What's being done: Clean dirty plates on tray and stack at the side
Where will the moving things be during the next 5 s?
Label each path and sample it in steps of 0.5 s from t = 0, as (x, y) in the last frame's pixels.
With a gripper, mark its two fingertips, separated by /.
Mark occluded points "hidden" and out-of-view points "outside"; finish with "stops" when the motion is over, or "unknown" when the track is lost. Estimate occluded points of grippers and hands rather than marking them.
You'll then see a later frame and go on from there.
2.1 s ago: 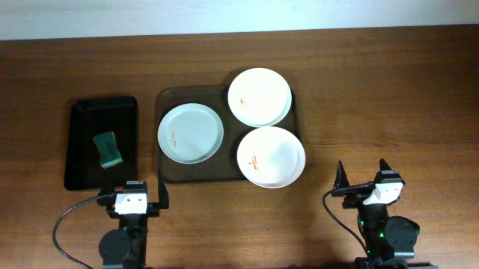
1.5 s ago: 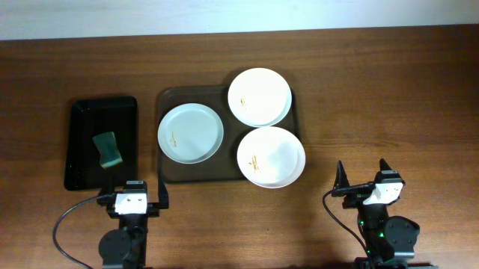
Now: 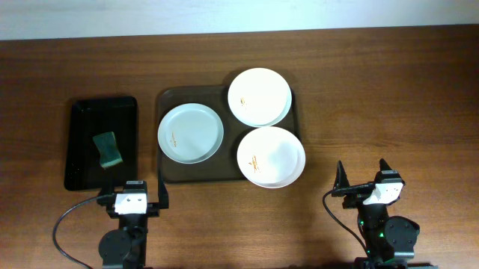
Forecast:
green and yellow sponge: (107, 149) hidden hidden (107, 149) (107, 149) (107, 149) (107, 149) (107, 149) (108, 149) (116, 144) (147, 135)
robot's left gripper: (116, 171)/(157, 170) (109, 166)/(152, 163) (118, 116)/(160, 118) (141, 122)/(176, 120) (92, 135)/(127, 119) (87, 137)/(123, 120) (94, 156)/(124, 144) (103, 154)/(118, 148) (111, 152)/(113, 151) (125, 138)/(125, 138) (156, 128)/(156, 128)
robot's right gripper: (340, 162)/(379, 160) (344, 154)/(386, 148) (317, 109)/(349, 97) (218, 120)/(243, 115) (211, 124)/(232, 121) (218, 127)/(220, 127) stops

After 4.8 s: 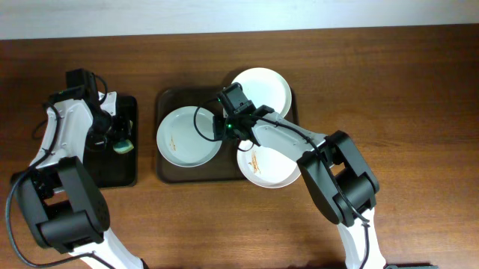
green and yellow sponge: (123, 138) (174, 132) (182, 129) (186, 126) (187, 128) (179, 142) (174, 150) (180, 146) (184, 142) (186, 136) (189, 131)
robot's left gripper: (126, 137)/(126, 137) (182, 126)/(182, 126) (170, 143)/(170, 143) (172, 147)/(172, 147) (193, 125)/(193, 125) (189, 141)/(189, 141) (177, 140)/(177, 140) (187, 126)/(187, 126) (196, 138)/(196, 138) (164, 149)/(164, 149) (191, 129)/(191, 129)

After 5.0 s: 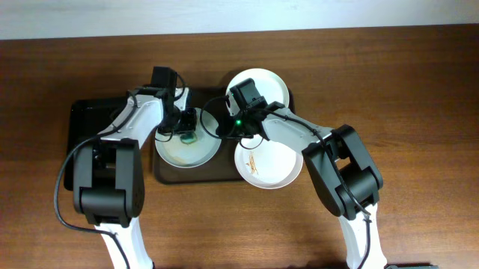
green and yellow sponge: (189, 131) (158, 95) (147, 93) (143, 91) (142, 91) (142, 91) (159, 96) (171, 103) (178, 107) stops
light blue plate: (188, 137) (188, 140) (213, 124) (224, 104) (219, 101) (210, 114) (325, 87) (352, 117) (369, 135) stops
robot's left gripper: (191, 129)/(191, 129) (160, 93)/(160, 93) (150, 92)/(150, 92) (143, 91)/(143, 91) (143, 91)/(143, 91) (143, 91)/(143, 91) (160, 95)/(160, 95) (181, 103)/(181, 103) stops
robot's right gripper: (217, 132)/(218, 132) (218, 137)/(218, 137) (245, 112)/(245, 112) (250, 102)/(250, 102) (236, 99)/(236, 99) (233, 110)/(233, 110) (360, 96)/(360, 96) (403, 145)/(403, 145) (395, 144)/(404, 152) (312, 137)/(323, 142) (294, 160)/(304, 163)

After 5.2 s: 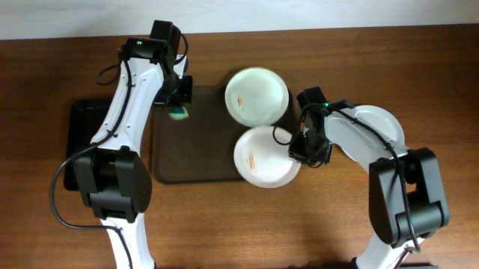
green and yellow sponge: (178, 107) (178, 107) (178, 106) (178, 105) (178, 105) (177, 104) (177, 103) (167, 104) (161, 104) (162, 106) (163, 110)
pale pink plate: (268, 157) (262, 140) (211, 137) (203, 137) (203, 137) (203, 137) (194, 148) (192, 150) (192, 150) (192, 148) (192, 145)
pale green plate: (257, 96) (254, 74) (254, 74) (254, 74) (250, 79) (244, 89) (249, 108) (250, 113) stops
robot's left gripper: (181, 103)/(181, 103) (181, 103)/(181, 103) (181, 102)/(181, 102) (181, 102)/(181, 102) (181, 101)/(181, 101) (179, 100)/(179, 100) (179, 100)/(179, 100) (167, 101)/(167, 101) (164, 101)/(164, 101) (164, 100)/(164, 100) (165, 107)/(165, 107)
robot's right gripper: (299, 161)/(299, 161) (294, 144)/(294, 144) (241, 138)/(242, 138) (249, 93)/(263, 99) (261, 87)/(273, 95) (269, 102)/(269, 102) (276, 123)/(283, 126) (234, 131)/(252, 132) (224, 143)/(242, 142) (219, 146)/(230, 146) (224, 148)/(229, 149)

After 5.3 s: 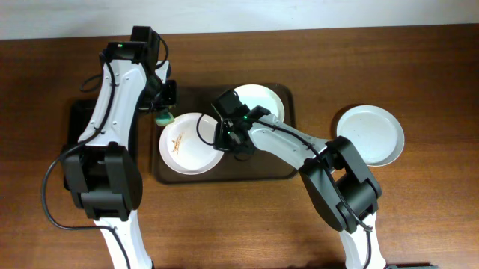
green and yellow sponge: (164, 112) (175, 136) (192, 137) (177, 136) (195, 135) (177, 143) (177, 144) (177, 144) (198, 147) (197, 130) (186, 136)
robot's left gripper: (168, 110)/(168, 110) (179, 138)/(179, 138) (199, 134)/(199, 134) (176, 136)/(176, 136) (201, 134)/(201, 134) (176, 143)/(176, 143) (204, 133)/(204, 133) (177, 146)/(177, 146) (206, 150)/(206, 150) (202, 126)/(202, 126) (183, 131)/(183, 131)

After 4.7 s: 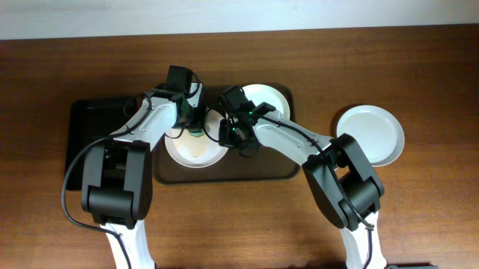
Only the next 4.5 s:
green and yellow sponge: (197, 123) (178, 145) (192, 147) (176, 122) (165, 106) stops
pale pink plate: (197, 137) (197, 139) (198, 140) (206, 145) (216, 136) (224, 110) (231, 101) (274, 110) (368, 122) (373, 133)
robot's left gripper: (198, 121)/(198, 121) (179, 146)/(179, 146) (197, 147)/(197, 147) (173, 108)/(173, 108) (166, 107)/(166, 107) stops
robot's right gripper: (228, 141)/(229, 141) (229, 142)/(229, 142) (229, 142)/(229, 142) (229, 146)/(229, 146) (247, 130)/(248, 130) (251, 110)/(251, 110) (249, 108)/(249, 108) (318, 100)/(318, 100) (418, 142)/(418, 142) (397, 146)/(409, 159)

